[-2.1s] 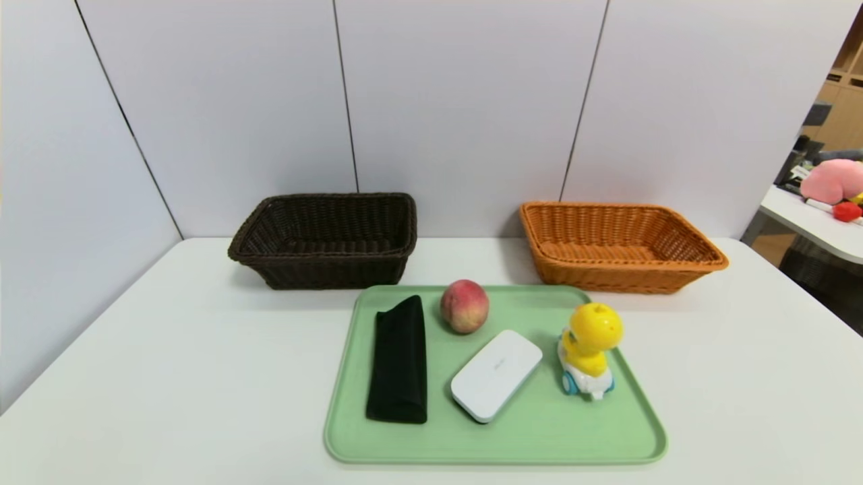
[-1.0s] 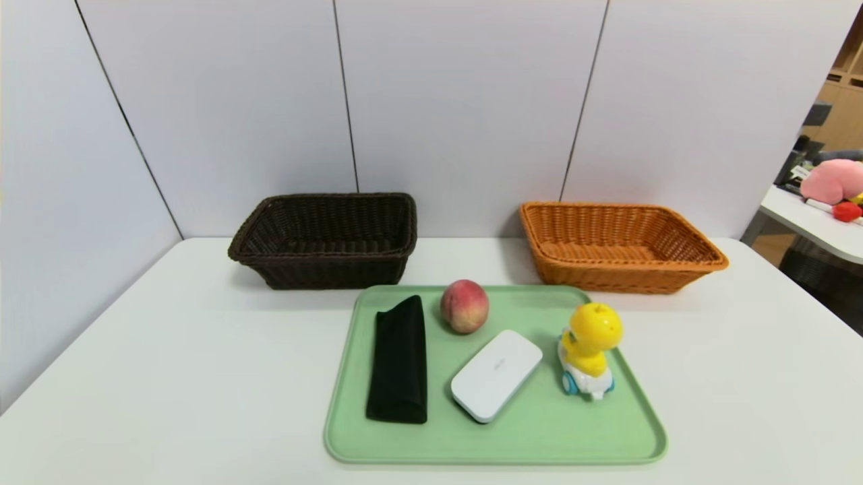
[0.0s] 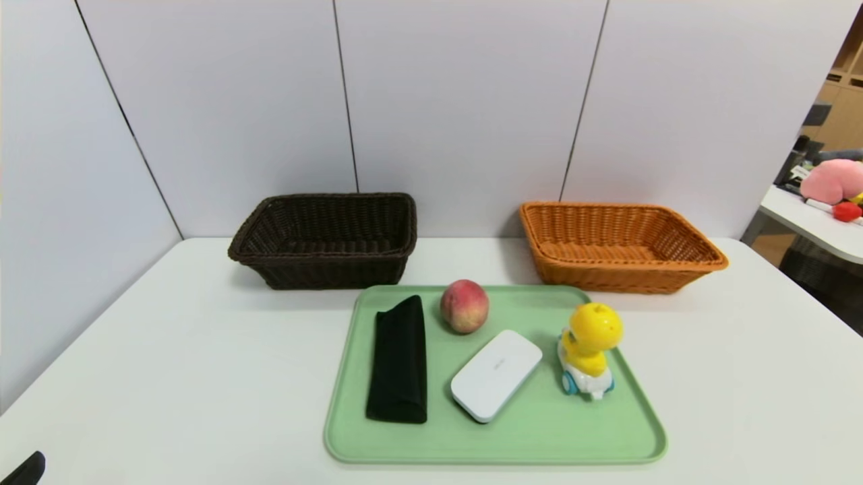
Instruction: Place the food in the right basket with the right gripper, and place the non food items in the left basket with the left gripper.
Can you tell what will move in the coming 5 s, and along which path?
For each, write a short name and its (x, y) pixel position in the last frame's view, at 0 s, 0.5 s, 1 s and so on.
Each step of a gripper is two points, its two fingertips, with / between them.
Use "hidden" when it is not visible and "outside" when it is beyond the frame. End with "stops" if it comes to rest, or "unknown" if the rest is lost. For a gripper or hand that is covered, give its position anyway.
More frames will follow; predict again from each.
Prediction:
robot's left gripper: outside/(36, 456) outside/(61, 422) (57, 307)/(144, 324) (168, 288)/(249, 304) (220, 299)/(297, 315) (222, 303)/(299, 320) stops
robot's right gripper: outside outside outside (845, 383)/outside (745, 340)/(776, 288) (641, 366)/(685, 315) (615, 370)/(666, 326) (612, 370)/(671, 334) (609, 375)/(681, 348) (589, 378)/(665, 359) (584, 388)/(659, 368)

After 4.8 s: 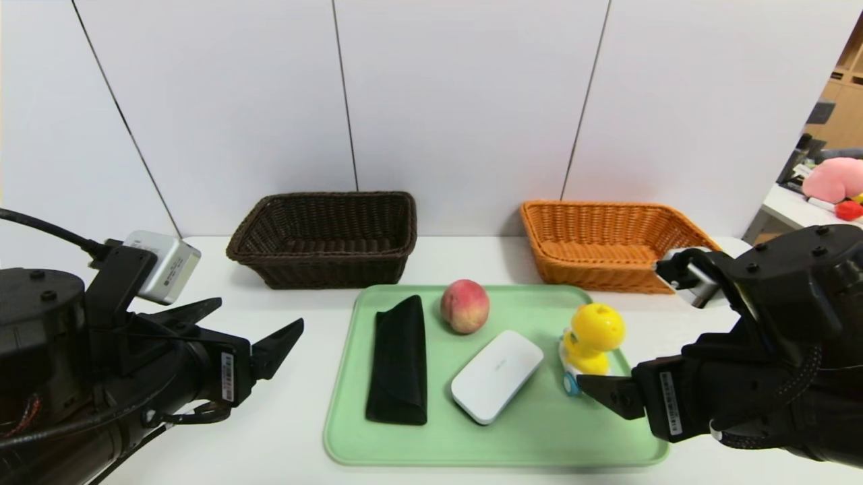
yellow duck toy on wheels: (589, 350) (589, 350) (589, 350) (589, 350) (589, 350) (589, 350) (589, 346) (586, 341) (584, 336) stops
robot's right gripper: (585, 383)/(660, 363) (575, 393)/(648, 374) (565, 386)/(634, 365) (576, 375)/(644, 354) (566, 366)/(631, 347) (557, 366)/(620, 349) (558, 370)/(620, 353) (551, 365)/(611, 348) (550, 358)/(611, 341) (553, 355)/(614, 338) (552, 350)/(612, 334)

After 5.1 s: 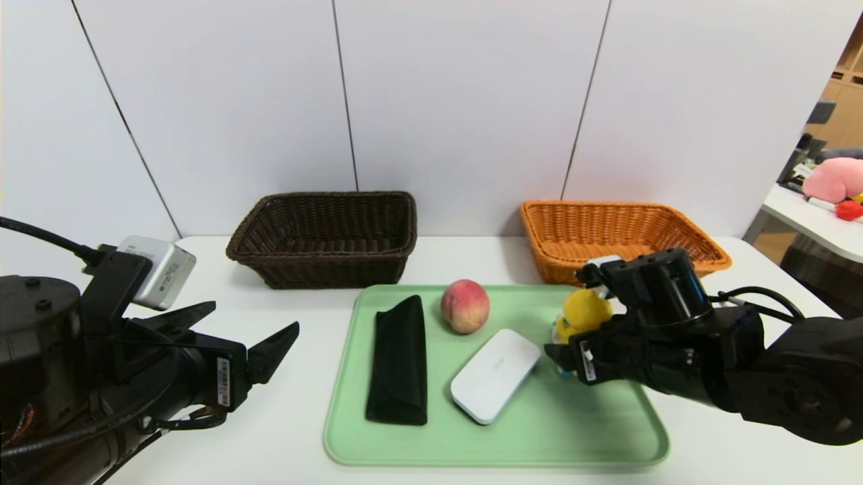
yellow duck toy on wheels: (581, 330) (589, 329) (591, 315) (600, 257) (595, 168) (551, 102) (461, 89) (383, 141) (361, 176) (368, 193) (372, 205)
robot's left gripper: (216, 309)/(295, 327) (215, 310)/(294, 328) (214, 311)/(293, 329) (214, 310)/(293, 327) (215, 308)/(294, 325) (215, 309)/(294, 327) (213, 312)/(292, 330) (208, 326)/(287, 345) (208, 331)/(286, 351) stops
robot's right gripper: (553, 350)/(611, 334) (569, 344)/(595, 337) (571, 339)/(597, 332) (582, 283)/(609, 272) (582, 193)/(612, 183) (525, 131)/(554, 122) (444, 105)/(472, 98) (368, 151)/(394, 142) (344, 187)/(367, 176) (357, 201)/(378, 190) (361, 212)/(381, 201)

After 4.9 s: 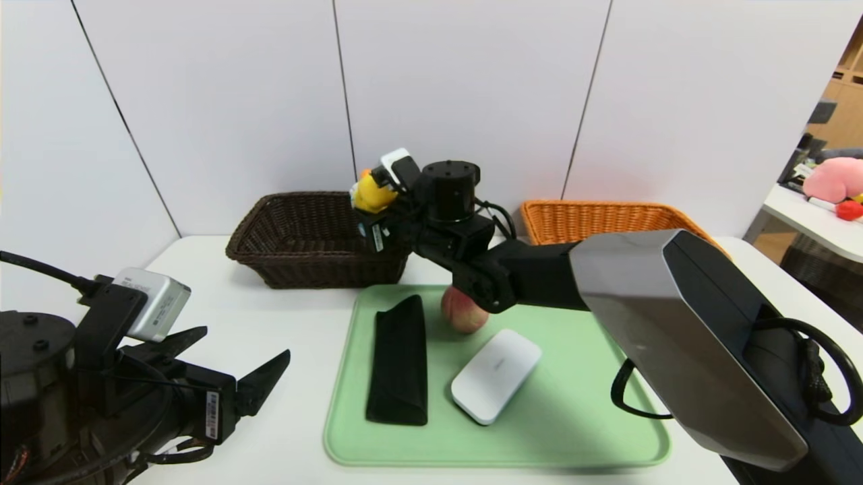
yellow duck toy on wheels: (372, 201) (371, 215) (356, 225) (360, 225) (365, 224) stops
robot's right gripper: (361, 208)/(382, 197) (362, 221)/(381, 210) (355, 223)/(386, 205) (351, 216)/(393, 193) (358, 195)/(408, 168) (393, 234)/(445, 196) (450, 287)/(499, 241) (463, 312)/(511, 266) (456, 326)/(502, 281) (450, 328)/(493, 284) (444, 311)/(486, 268)

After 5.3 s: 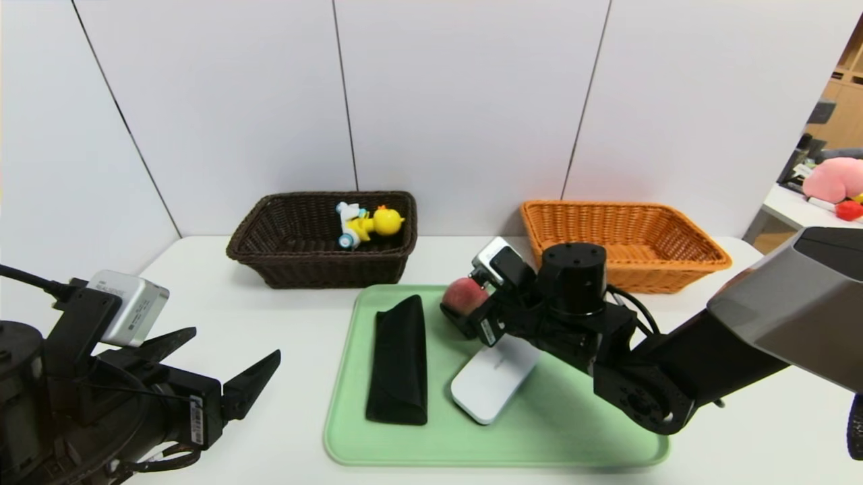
robot's right gripper: (449, 307)/(490, 266) (453, 304)/(485, 272) (458, 297)/(479, 276) (459, 291)/(478, 273) (465, 276)/(466, 274) (453, 271)/(470, 256) (443, 280)/(480, 245) (459, 248)/(509, 210) (465, 266)/(517, 232) (482, 307)/(534, 272) (477, 307)/(529, 274)

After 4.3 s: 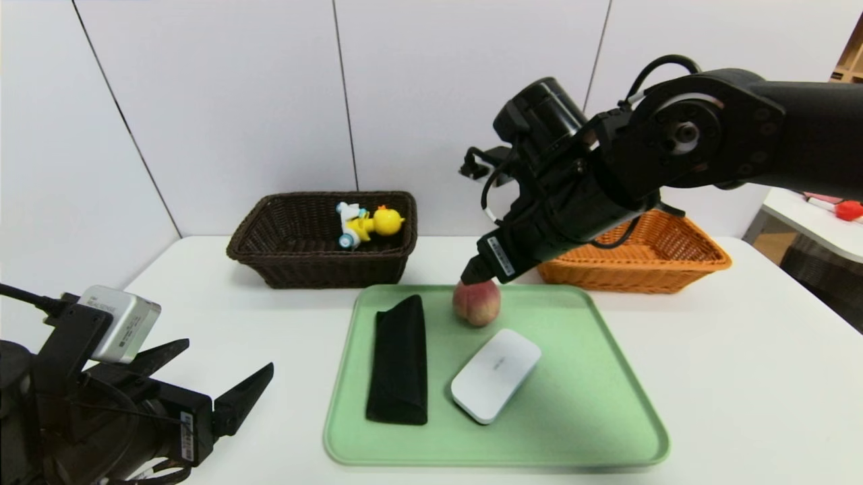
peach: (476, 299) (476, 299) (476, 299) (476, 299) (476, 299) (476, 299) (475, 300) (474, 301) (472, 302) (474, 272) (491, 232)
robot's right gripper: (473, 284)/(526, 251) (483, 311)/(534, 277) (474, 309)/(526, 276) (466, 311)/(517, 279) (459, 315)/(508, 283) (456, 321)/(504, 290) (453, 322)/(500, 292) (459, 317)/(491, 296) (460, 315)/(490, 295) (455, 294)/(487, 272) (471, 248)/(507, 221)

